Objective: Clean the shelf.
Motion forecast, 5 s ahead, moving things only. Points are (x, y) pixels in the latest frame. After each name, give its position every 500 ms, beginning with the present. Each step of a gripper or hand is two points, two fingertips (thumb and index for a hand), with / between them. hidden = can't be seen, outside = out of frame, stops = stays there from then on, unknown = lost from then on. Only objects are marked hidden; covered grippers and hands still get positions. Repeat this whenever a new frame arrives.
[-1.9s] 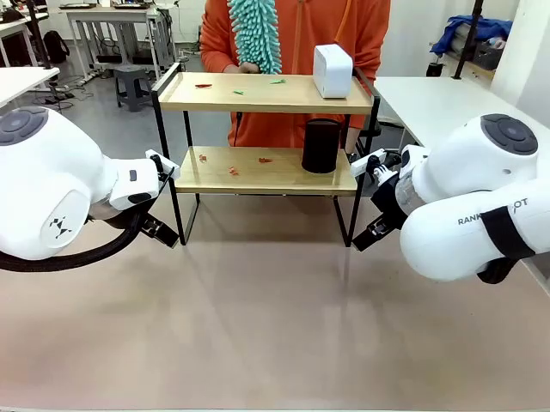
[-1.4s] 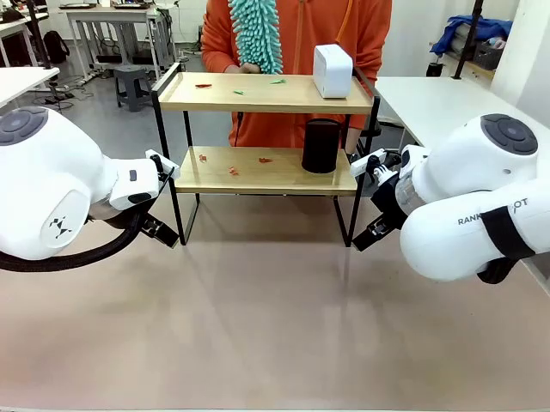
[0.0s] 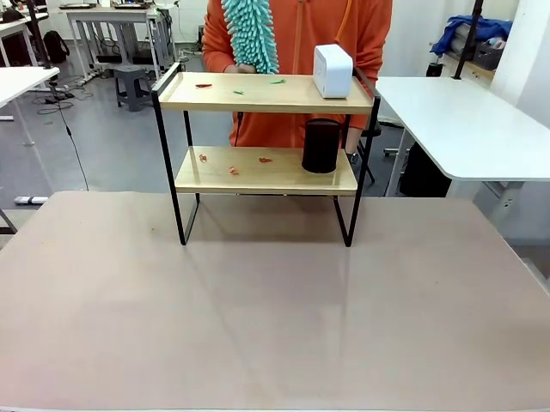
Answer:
turquoise microfiber duster: (249, 24) (230, 24) (122, 60) (110, 99) (103, 93) (98, 87) (96, 87) (97, 88) (98, 88) (97, 89) (94, 83)
hand on the left: (247, 66)/(255, 70) (227, 63)/(235, 69) (172, 49)/(170, 62) (152, 67)/(150, 80) (149, 64)/(145, 77) (149, 60)/(144, 75) (148, 59)/(143, 75) (149, 60)/(144, 75) (149, 61)/(144, 75) (145, 66)/(143, 79) (153, 85)/(151, 97)
robot's left gripper: outside outside outside outside outside (49, 72)/(45, 116) (76, 81)/(73, 127) (69, 65)/(73, 116) (77, 85)/(78, 102) (78, 91)/(78, 96) (77, 90)/(78, 97)

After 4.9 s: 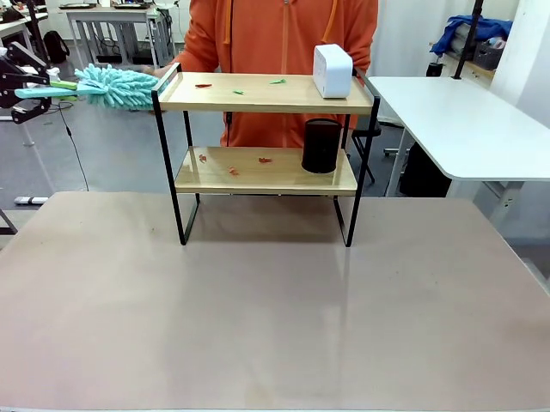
turquoise microfiber duster: (96, 89) (86, 60) (24, 34) (26, 138) (27, 159) (26, 156) (27, 128) (35, 30) (61, 40) (87, 50) (114, 62)
white digital clock: (333, 71) (333, 71) (333, 71) (333, 71) (333, 64) (330, 47) (315, 13) (292, 8) (298, 8) (304, 7) (320, 6)
hand on the left: (143, 70)/(142, 82) (196, 148)/(190, 157) (189, 163)/(185, 173) (198, 156)/(193, 166) (219, 152)/(214, 163) (240, 153)/(235, 163) (238, 153)/(233, 164) (223, 153)/(218, 163) (226, 153)/(221, 163) (229, 153)/(224, 163) (238, 153)/(233, 163)
hand on the right: outside outside outside (321, 39)/(340, 23) (325, 36)/(348, 21) (333, 28)/(349, 19) (333, 13)/(309, 20) (304, 9)/(279, 6) (310, 8)/(285, 4) (316, 6)/(290, 3) (331, 5)/(305, 1)
robot's left gripper: (78, 90)/(78, 97) (32, 61)/(34, 69) outside outside outside outside outside outside outside (35, 69)/(31, 70) (82, 80)/(77, 81)

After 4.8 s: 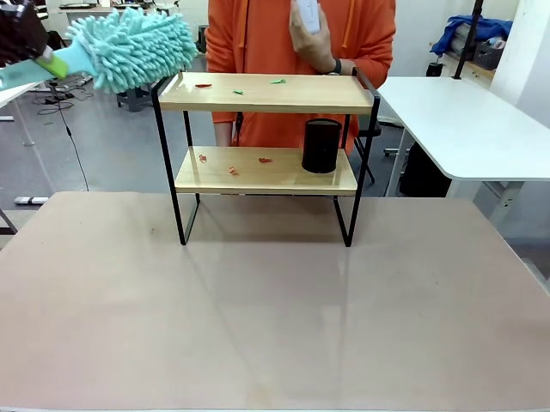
turquoise microfiber duster: (103, 57) (131, 71) (164, 74) (197, 78) (216, 89) (208, 122) (170, 127) (110, 122) (50, 118) (23, 107) (21, 101)
white digital clock: (308, 7) (338, 5) (341, 5) (344, 5) (345, 6) (345, 6) (344, 9) (337, 23) (330, 37) (328, 59) (329, 70)
red paper strip: (203, 86) (209, 85) (237, 87) (265, 90) (292, 129) (319, 270) stops
small green paper scrap: (238, 92) (238, 92) hidden hidden hidden (281, 245) stops
triangular green paper scrap: (278, 82) (278, 82) (286, 83) (294, 84) (324, 110) (393, 230) (401, 332) stops
hand on the left: (230, 153)/(225, 163) (249, 154)/(244, 164) outside outside outside outside outside outside outside outside (242, 154)/(237, 165)
hand on the right: (319, 5)/(293, 2) (350, 4)/(324, 1) (353, 4)/(327, 1) (356, 4)/(330, 0) (357, 4)/(332, 0) (357, 4)/(332, 0) (356, 5)/(333, 1) (347, 11)/(337, 8) (339, 17)/(342, 15) (326, 16)/(346, 7) (300, 91)/(324, 87)
robot's left gripper: (66, 75)/(61, 76) (103, 86)/(98, 86) (130, 89)/(124, 89) (167, 92)/(162, 92) (185, 100)/(181, 99) (115, 124)/(117, 125) (82, 112)/(86, 113) outside outside outside outside

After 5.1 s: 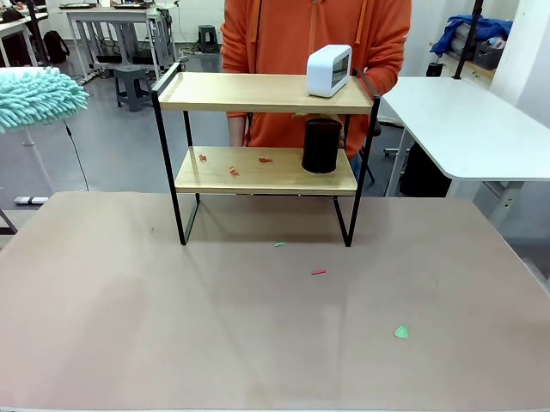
turquoise microfiber duster: (22, 101) (22, 101) (22, 102) (24, 99) (46, 200) (71, 235) (73, 232) (116, 205) (160, 179) (190, 159) (186, 158)
black cylindrical pen holder: (321, 146) (312, 124) (290, 20) (281, 32) (281, 31) (289, 27) (297, 30) (305, 27) (314, 25) (321, 24) (321, 25)
hand on the left: (242, 154)/(237, 165) (233, 153)/(228, 163) (223, 154)/(217, 165) (220, 158)/(215, 168) (221, 158)/(216, 168) (224, 157)/(219, 167) (226, 157)/(221, 167) outside outside outside outside
hand on the right: (294, 116)/(316, 116) (305, 108)/(325, 119) (287, 12)/(299, 6) (278, 23)/(286, 19) (278, 22)/(285, 17) (286, 20)/(295, 15) (294, 22)/(304, 18) (303, 20)/(313, 15) (312, 18)/(321, 13) (318, 16)/(327, 13) (319, 17)/(328, 14)
robot's left gripper: outside outside outside outside outside outside outside (103, 211)/(100, 213) (153, 202)/(148, 203) (177, 187)/(171, 188) (178, 190)/(172, 191)

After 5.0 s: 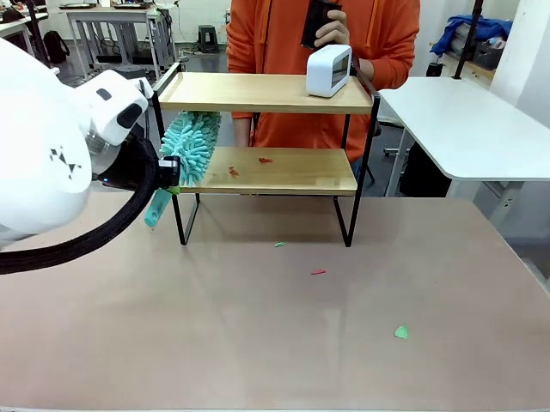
turquoise microfiber duster: (186, 158) (184, 166) (193, 170) (208, 170) (222, 183) (236, 199) (215, 232) (164, 236) (82, 124) (33, 68) (16, 87)
black cylindrical pen holder: (321, 25) (321, 26) (319, 24) (315, 24) (314, 24) (313, 23) (314, 23) (316, 24) (318, 25) (315, 27) (311, 29)
small orange paper scrap: hidden hidden hidden hidden hidden (301, 245) hidden hidden (302, 259) stops
twisted orange paper scrap: (233, 171) (233, 171) (233, 171) (236, 172) (252, 204) (270, 243) hidden hidden (275, 261) stops
crumpled red paper scrap: (265, 160) (265, 160) (265, 160) (265, 160) (282, 174) (303, 192) hidden (314, 262) stops
hand on the right: (319, 17)/(328, 14) (319, 18)/(328, 15) (316, 16)/(325, 12) (313, 16)/(321, 12) (311, 16)/(320, 12) (311, 16)/(318, 12) (311, 15)/(320, 12) (314, 16)/(323, 12) (315, 17)/(324, 14) (313, 19)/(321, 16) (309, 22)/(316, 18)
robot's left gripper: (178, 190)/(172, 191) (176, 205)/(170, 205) (182, 207)/(177, 207) (198, 203)/(192, 204) (218, 208)/(212, 208) (218, 223)/(214, 222) (169, 260)/(167, 259) (86, 263)/(89, 262) outside outside outside

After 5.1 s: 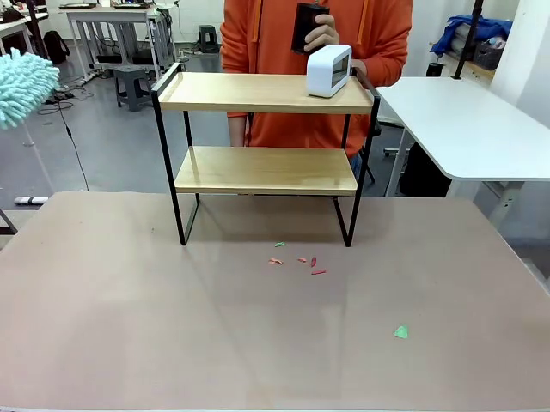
turquoise microfiber duster: (13, 91) hidden hidden hidden (73, 76) (94, 132) (155, 242) (180, 226) (209, 213) (215, 213) (216, 214)
black cylindrical pen holder: (310, 29) (311, 77) (311, 124) (311, 143) stops
hand on the right: (308, 22)/(315, 19) (301, 70)/(319, 60) (294, 117)/(322, 102) (318, 156)/(340, 149) (363, 189)/(368, 200) (362, 189)/(369, 201) (361, 189)/(368, 201) outside outside outside outside
robot's left gripper: outside outside outside outside outside outside outside (23, 231)/(30, 237) (71, 214)/(77, 221) stops
robot's right gripper: outside outside outside (484, 115)/(506, 57) (467, 137)/(488, 82) (389, 149)/(400, 99) (326, 186)/(331, 139) (312, 217)/(324, 164) (314, 230)/(328, 180) (318, 236)/(327, 205) (323, 241)/(328, 226)

